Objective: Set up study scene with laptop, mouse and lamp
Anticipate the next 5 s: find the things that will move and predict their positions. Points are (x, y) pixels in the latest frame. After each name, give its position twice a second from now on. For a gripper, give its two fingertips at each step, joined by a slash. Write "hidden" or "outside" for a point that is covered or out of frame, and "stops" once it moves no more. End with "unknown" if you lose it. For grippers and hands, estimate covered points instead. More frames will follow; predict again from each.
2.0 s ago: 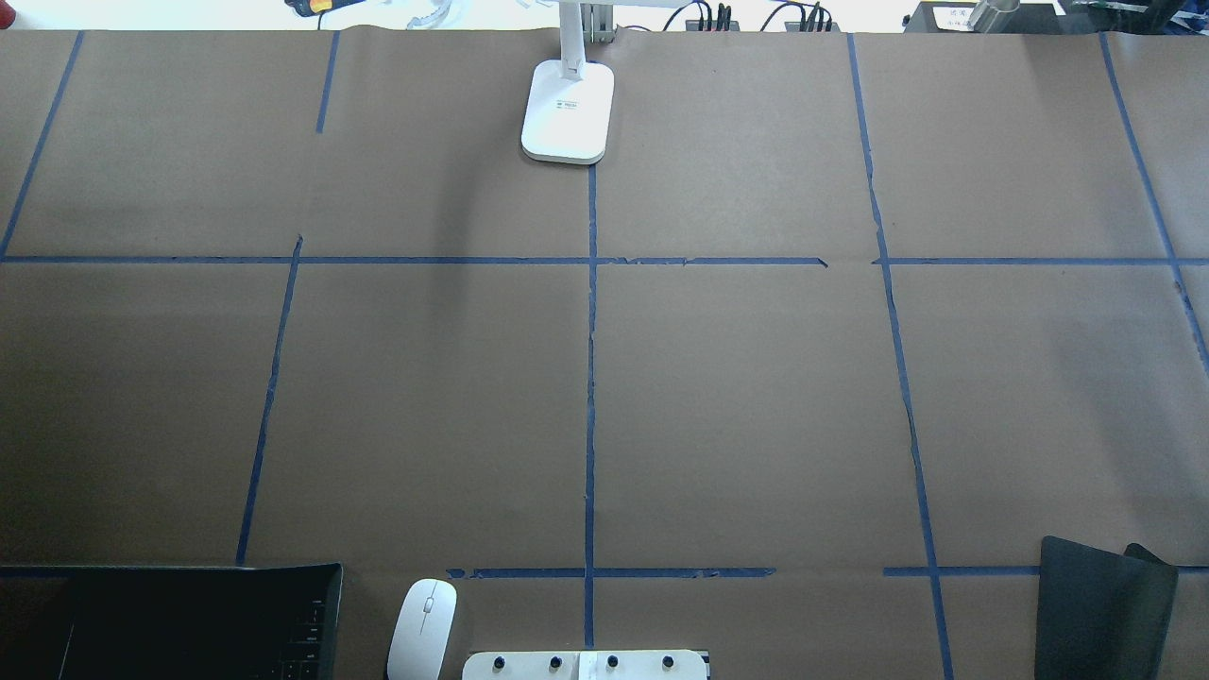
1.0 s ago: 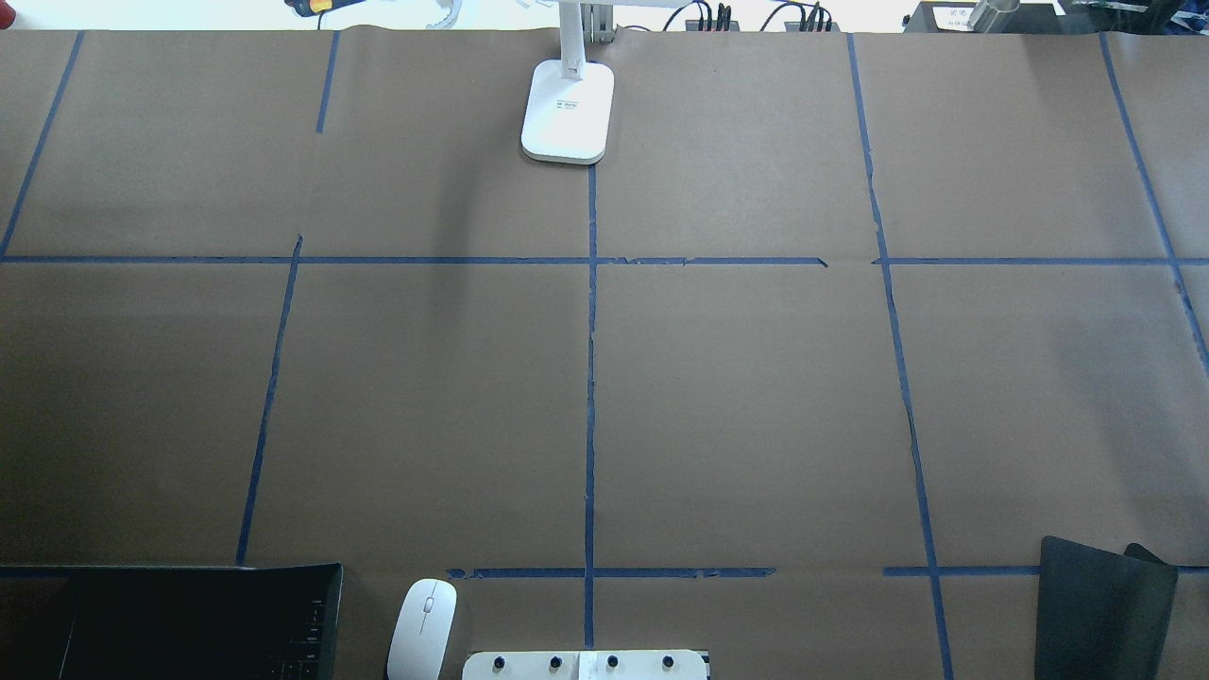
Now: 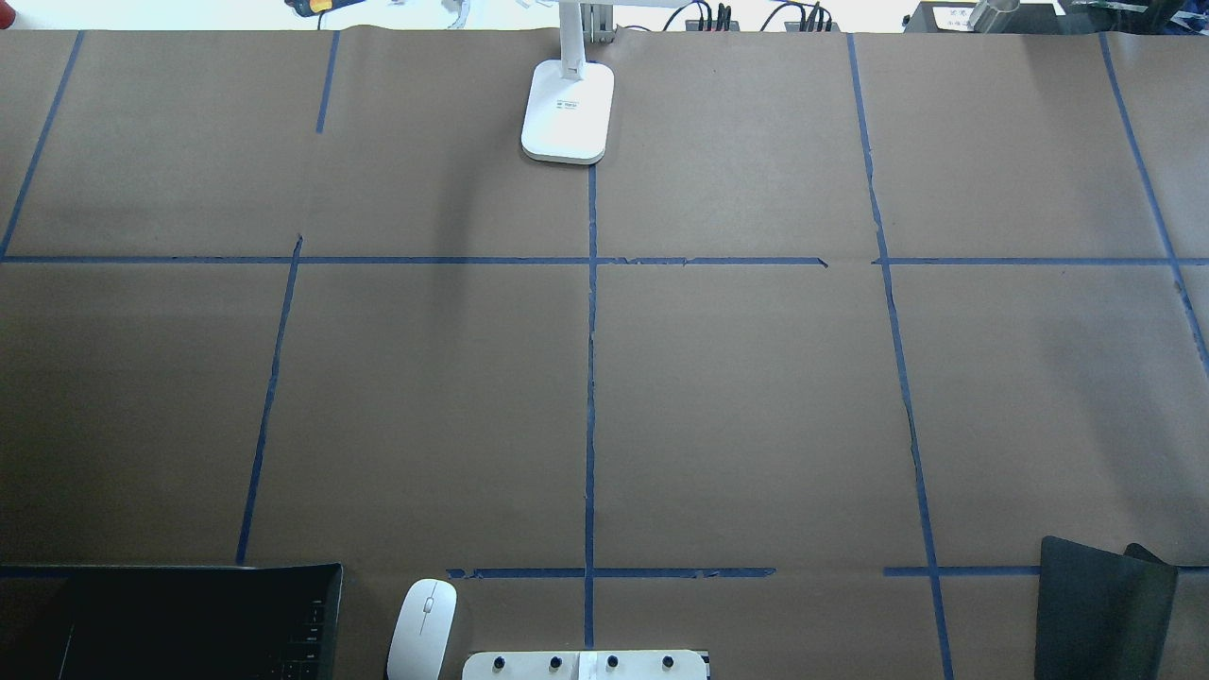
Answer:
grey laptop: (185, 635) (185, 635) (185, 635) (185, 635) (185, 635) (185, 635) (185, 635) (185, 635) (185, 635) (182, 636) (183, 600)
robot's left gripper: outside outside outside/(47, 401) (2, 537)/(107, 477) outside/(98, 524) (20, 603)/(101, 503) (49, 603)/(116, 503) (66, 615)/(130, 517) (92, 593)/(139, 515) (120, 556)/(126, 545) (118, 503)/(122, 497)

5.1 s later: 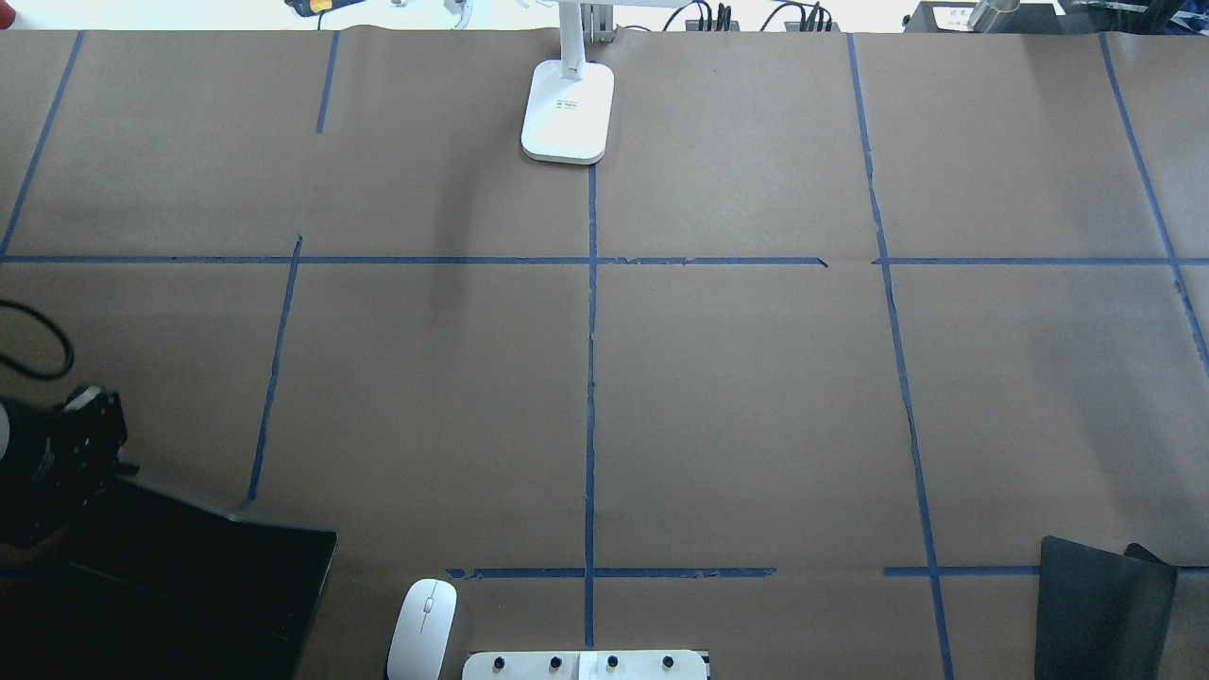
grey laptop: (183, 591) (255, 441) (371, 351) (452, 321) (532, 293) (562, 274) (557, 264) (554, 256) (550, 247) stops
robot's left gripper: (125, 479)/(128, 472) (205, 328)/(207, 323) (329, 243)/(331, 239) (468, 189)/(469, 184) (558, 186)/(559, 181) (560, 180)/(560, 176) (555, 175)/(555, 171) (551, 168)/(552, 144) (549, 172)/(554, 95) (519, 197)/(529, 113) (492, 224)/(509, 135)
robot's right gripper: outside outside outside outside outside outside outside outside outside outside (1158, 385)/outside

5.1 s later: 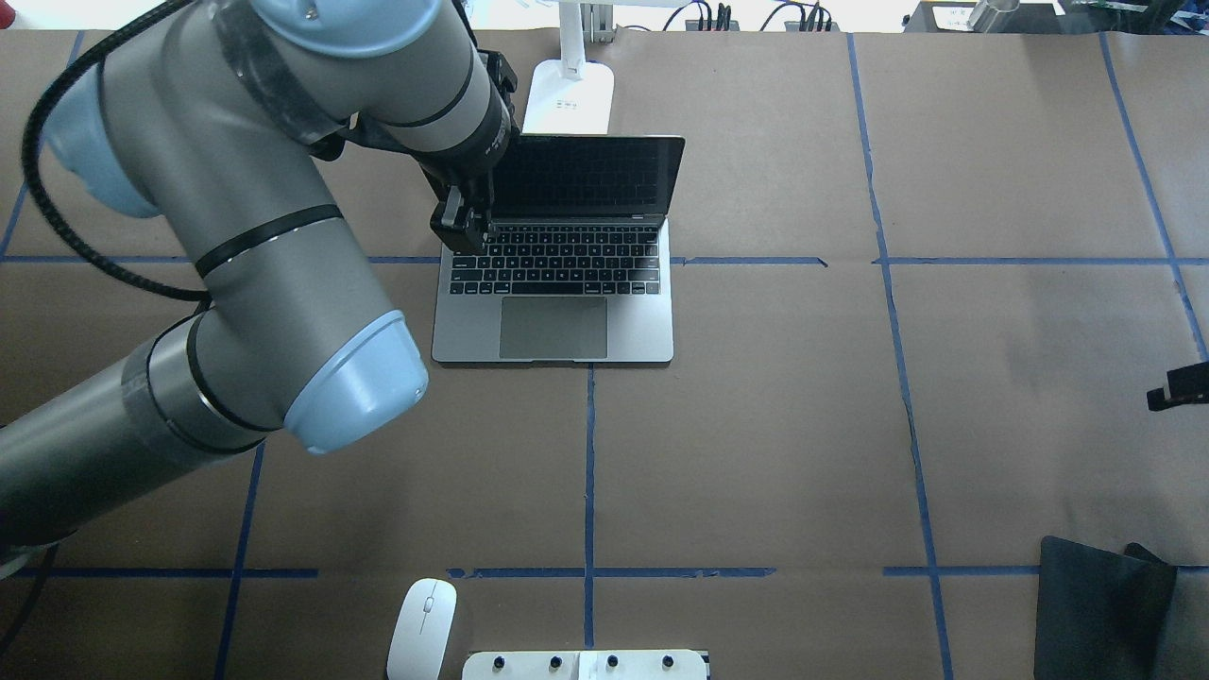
black mouse pad: (1101, 618) (1101, 618) (1101, 618) (1101, 618) (1101, 618) (1100, 618) (1090, 620) (1064, 618) (1015, 588) (956, 534) (878, 434)
robot's left gripper: (490, 231)/(509, 142) (465, 287)/(503, 197) (451, 320)/(499, 234) (454, 328)/(502, 242) (456, 329)/(505, 244) (456, 331)/(505, 245) (453, 334)/(502, 249) (403, 384)/(474, 314) (371, 511)/(462, 474) (352, 557)/(446, 550) (342, 560)/(435, 569)
robot's right gripper: (1154, 399)/outside (1135, 446)/(1207, 470) (1125, 510)/(1200, 537) (1162, 548)/outside (1150, 559)/outside (1132, 570)/(1181, 594) (1144, 583)/(1149, 585) (1121, 574)/(1122, 575) (1065, 533)/(1066, 533) (980, 459)/(981, 460) (904, 362)/(905, 363)

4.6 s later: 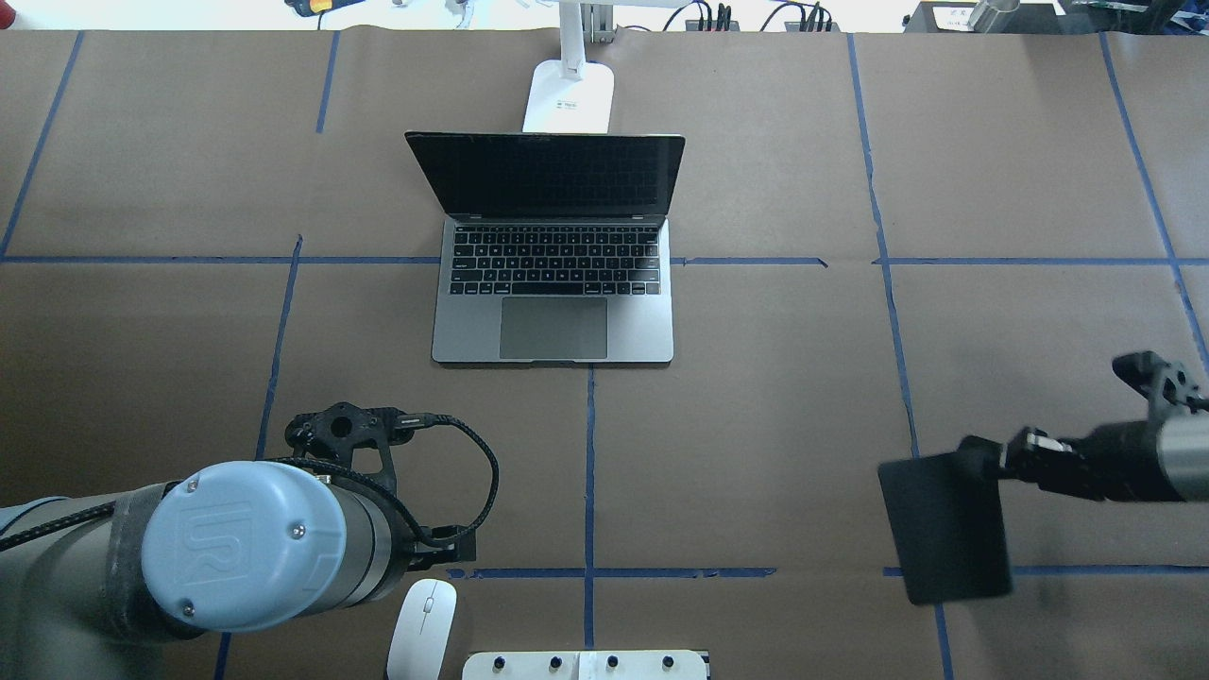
black mouse pad: (946, 525) (864, 415) (808, 338) (787, 307) stops
robot's left gripper: (350, 557)/(444, 555) (341, 561)/(434, 570) (342, 561)/(434, 573) (341, 560)/(433, 574) (345, 555)/(431, 582) (360, 551)/(436, 588) (375, 573)/(445, 607) (382, 585)/(454, 610) (391, 596)/(464, 617) (387, 602)/(460, 623) (386, 612)/(459, 634)
robot's right gripper: (966, 441)/(967, 441) (894, 349)/(895, 349) (842, 280)/(843, 281) (817, 250)/(818, 250) (802, 224)/(834, 242) (845, 175)/(902, 213) (862, 172)/(918, 211) stops

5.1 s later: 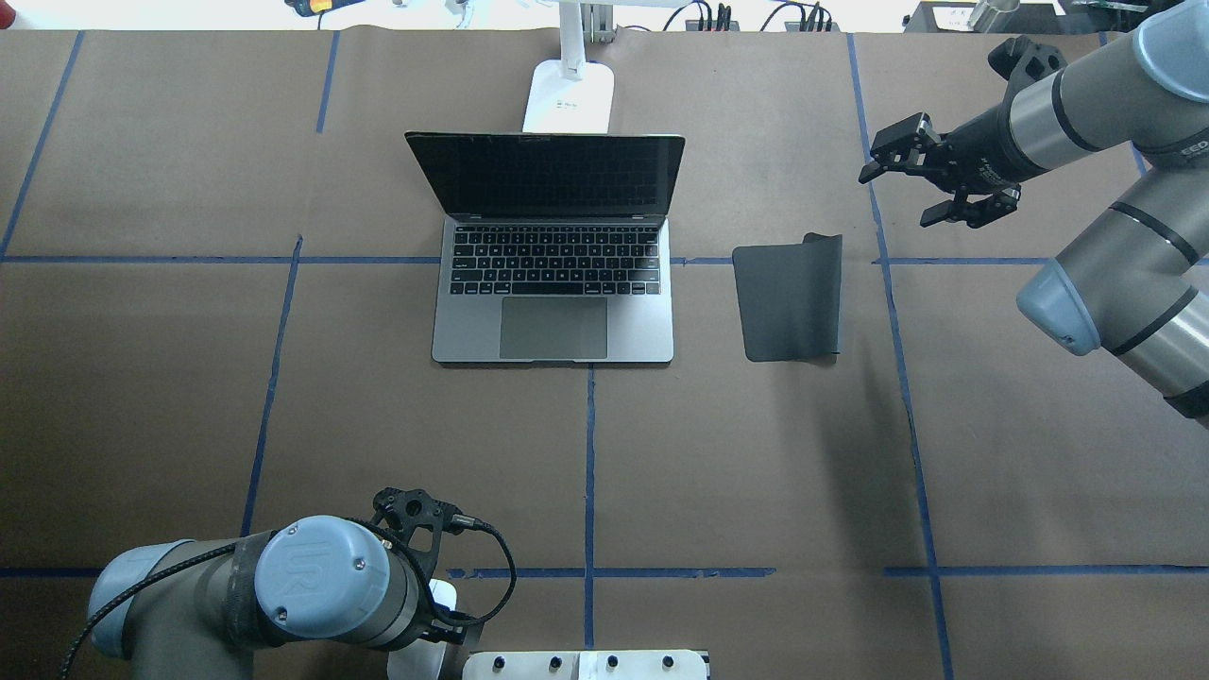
white computer mouse: (421, 631) (421, 631) (441, 606) (460, 581) (480, 555) (561, 492) (646, 425) (731, 358) (761, 327) (780, 320) (797, 324)
robot's left gripper: (386, 614)/(459, 636) (391, 621)/(454, 640) (399, 624)/(450, 641) (410, 613)/(459, 629) (459, 547)/(510, 559) (553, 474)/(603, 482) (660, 404)/(709, 409) (716, 348)/(764, 351) (742, 321)/(788, 323) (772, 317)/(818, 319) (779, 319)/(826, 320)
robot's right gripper: (863, 180)/(920, 219) (865, 181)/(922, 220) (868, 180)/(925, 219) (876, 182)/(933, 222) (897, 184)/(954, 225) (942, 202)/(1000, 240) (990, 222)/(1051, 257) (1007, 233)/(1068, 266) stops

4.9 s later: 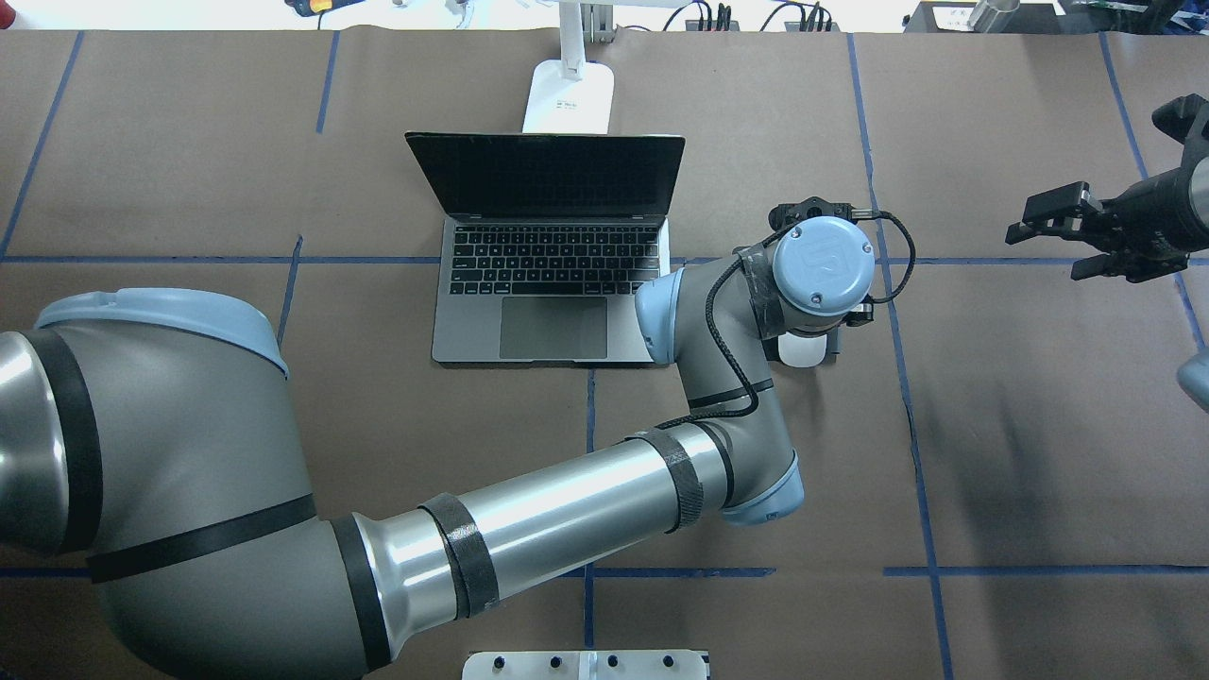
robot's left gripper: (778, 321)/(825, 322) (781, 310)/(827, 311) (777, 303)/(823, 304) (770, 303)/(830, 303) (793, 299)/(867, 295) (816, 303)/(898, 298) (769, 304)/(855, 297) (651, 289)/(735, 288) (499, 268)/(575, 277) (329, 246)/(396, 266) (158, 234)/(227, 258)
robot's right gripper: (1009, 236)/(1070, 269) (1007, 237)/(1069, 269) (1007, 236)/(1068, 269) (1006, 235)/(1068, 268) (1008, 235)/(1070, 268) (1024, 228)/(1085, 262) (1073, 215)/(1133, 253) (1139, 242)/(1202, 270) (1195, 269)/outside outside outside

